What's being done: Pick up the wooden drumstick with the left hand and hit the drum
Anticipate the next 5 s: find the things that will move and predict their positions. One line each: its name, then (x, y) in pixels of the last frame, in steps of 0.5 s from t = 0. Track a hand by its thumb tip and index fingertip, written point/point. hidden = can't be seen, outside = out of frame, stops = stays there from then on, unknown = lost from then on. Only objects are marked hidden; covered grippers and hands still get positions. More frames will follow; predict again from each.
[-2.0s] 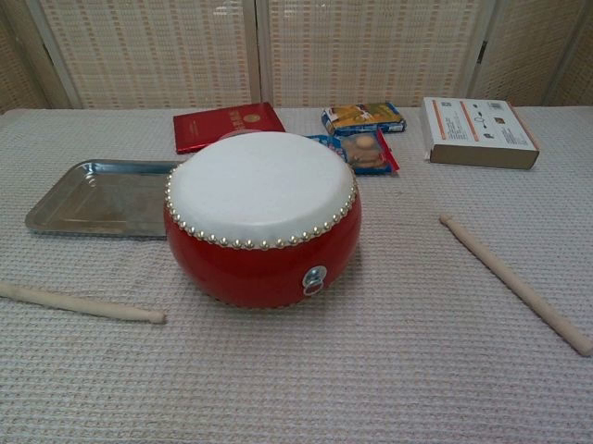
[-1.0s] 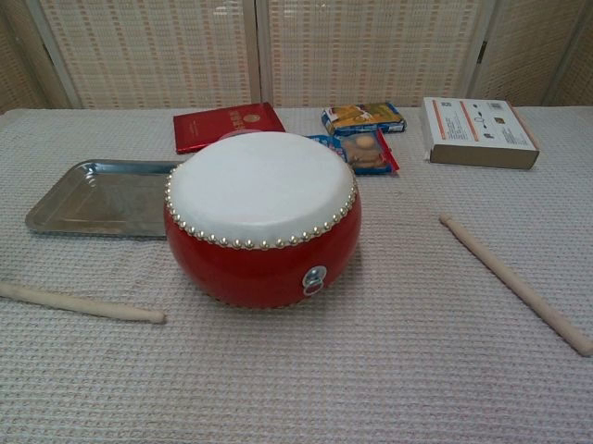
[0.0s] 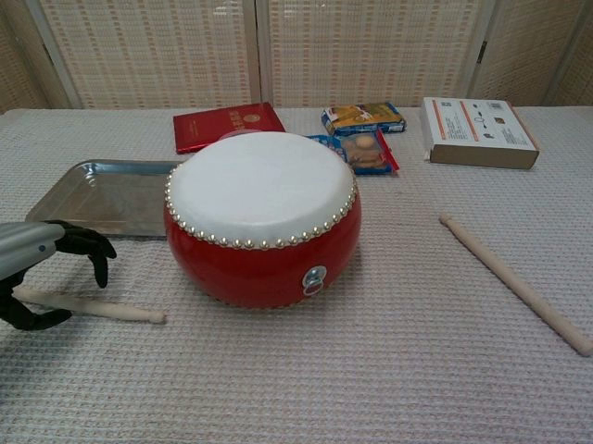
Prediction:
wooden drumstick: (74, 303) (74, 303) (73, 301) (66, 292) (56, 257) (54, 236) (25, 244) (16, 268) (23, 274) (33, 273) (37, 275)
five-fingered robot hand: (70, 314)/(102, 286) (93, 321)/(120, 302) (98, 321)/(120, 304) (93, 309)/(106, 294) (69, 266)/(82, 251) (22, 186)/(71, 198) (8, 189)/(55, 201) (6, 187)/(42, 195) (30, 192)/(56, 206) (43, 226)/(65, 213) (52, 264)/(68, 225)

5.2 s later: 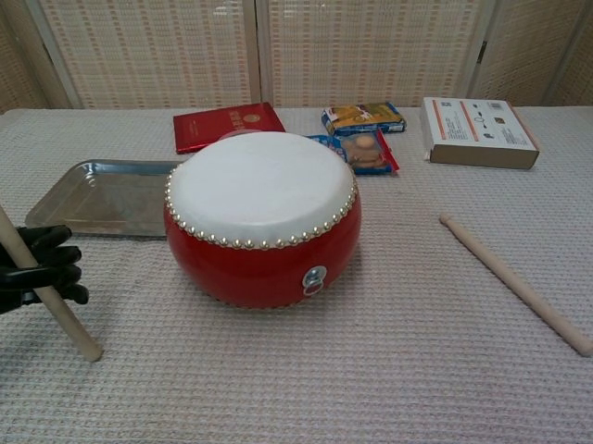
wooden drumstick: (38, 277) (28, 295) (37, 289) (52, 282) (52, 284) (42, 287) (47, 292) (60, 291) (80, 218) (130, 134) (163, 125)
five-fingered robot hand: (57, 275)/(69, 232) (82, 320)/(83, 268) (96, 343)/(47, 312) (89, 340)/(42, 312) (88, 340)/(30, 318) (100, 352)/(19, 335) (99, 360)/(19, 356) (93, 349)/(22, 342) (82, 256)/(28, 242) (102, 157)/(62, 144) (133, 148)/(97, 133)

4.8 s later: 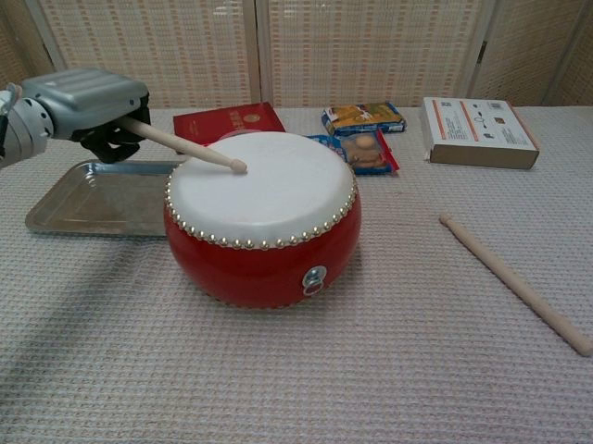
wooden drumstick: (161, 137) (167, 106) (164, 134) (165, 134) (169, 110) (171, 115) (169, 138) (169, 137) (165, 106) (158, 126) (155, 137)
five-fingered robot hand: (130, 153)/(95, 142) (138, 141)/(102, 121) (132, 154)/(98, 141) (133, 154)/(100, 142) (140, 141)/(104, 123) (142, 141)/(107, 124) (137, 160)/(104, 149) (139, 158)/(103, 143) (138, 140)/(100, 120) (129, 148)/(94, 132) (123, 156)/(90, 144)

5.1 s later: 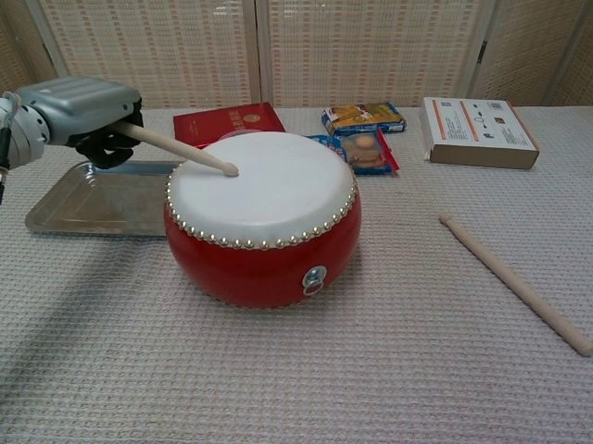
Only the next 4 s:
wooden drumstick: (155, 139) (156, 133) (138, 100) (116, 124) (145, 142) (153, 158) (158, 177) (163, 198) (162, 199)
five-fingered robot hand: (122, 157)/(89, 146) (130, 160)/(95, 145) (112, 132)/(76, 114) (91, 153)/(65, 136) (113, 166)/(90, 152) (124, 170)/(138, 167) (131, 191)/(160, 133) (119, 177)/(146, 115) outside

